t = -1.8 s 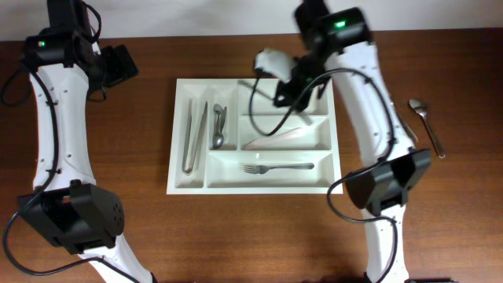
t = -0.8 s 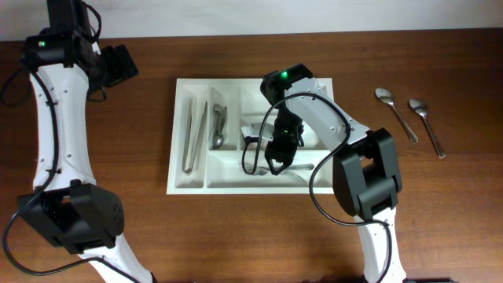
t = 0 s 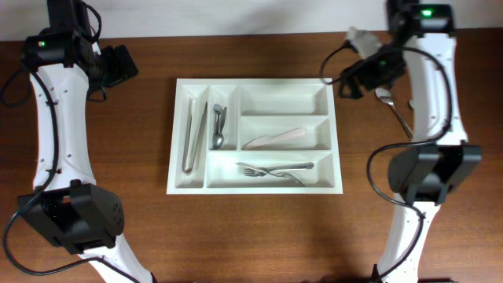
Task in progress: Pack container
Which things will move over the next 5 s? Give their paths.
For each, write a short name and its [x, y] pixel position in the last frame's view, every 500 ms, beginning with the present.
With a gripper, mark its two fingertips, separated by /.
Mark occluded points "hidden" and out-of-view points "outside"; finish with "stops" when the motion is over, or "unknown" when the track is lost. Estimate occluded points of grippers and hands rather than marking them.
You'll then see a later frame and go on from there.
large metal spoon: [396, 114] [396, 114] [396, 114] [396, 114] [396, 114] [395, 115] [392, 110] [370, 85] [325, 73] [288, 94] [280, 109]
robot's right gripper: [343, 94]/[371, 79] [390, 84]/[417, 75] [388, 107]/[415, 98] [386, 111]/[408, 103] [387, 112]/[401, 107] [388, 113]/[395, 110] [388, 111]/[388, 111] [387, 70]/[387, 70] [309, 75]/[309, 75] [289, 88]/[289, 88] [313, 81]/[329, 57]

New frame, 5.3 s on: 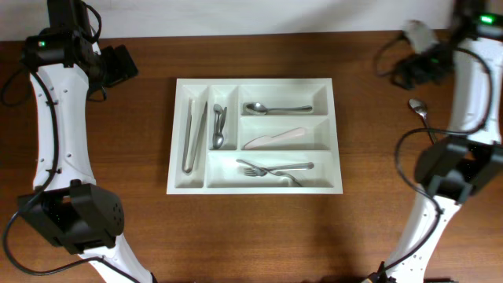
large metal spoon: [427, 127] [426, 127] [423, 128] [416, 109] [364, 71] [297, 72] [292, 86] [287, 101] [285, 105] stops
robot's right gripper: [398, 83]/[425, 71] [409, 122]/[434, 118] [419, 126]/[421, 125] [413, 116]/[414, 116] [357, 54]/[357, 54] [282, 78]/[282, 78] [283, 103]/[287, 78] [351, 57]/[386, 46] [370, 56]/[407, 52] [370, 55]/[407, 51] [428, 3]/outside

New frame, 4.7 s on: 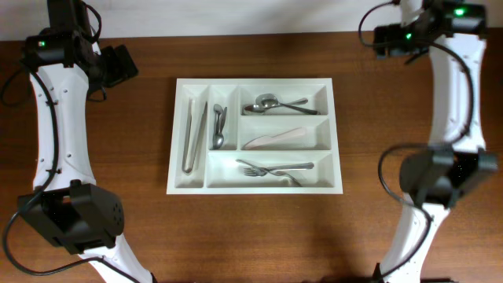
robot's left gripper: [94, 90]/[131, 71] [94, 90]/[131, 71] [94, 90]/[131, 71] [94, 90]/[131, 71] [94, 90]/[131, 71] [94, 90]/[131, 71] [94, 90]/[131, 71] [94, 83]/[133, 64] [12, 150]/[81, 142] [48, 224]/[103, 210] [100, 183]/[142, 168]
robot's right gripper: [376, 43]/[415, 38] outside outside [373, 167]/[425, 162] [367, 166]/[409, 169] [367, 168]/[408, 173] stops

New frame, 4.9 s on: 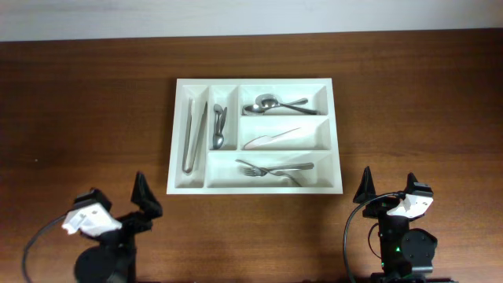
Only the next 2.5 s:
robot's left gripper: [95, 188]/[138, 173] [113, 181]/[151, 168] [118, 186]/[155, 173] [115, 182]/[159, 174] [122, 182]/[165, 178] [122, 182]/[165, 178]

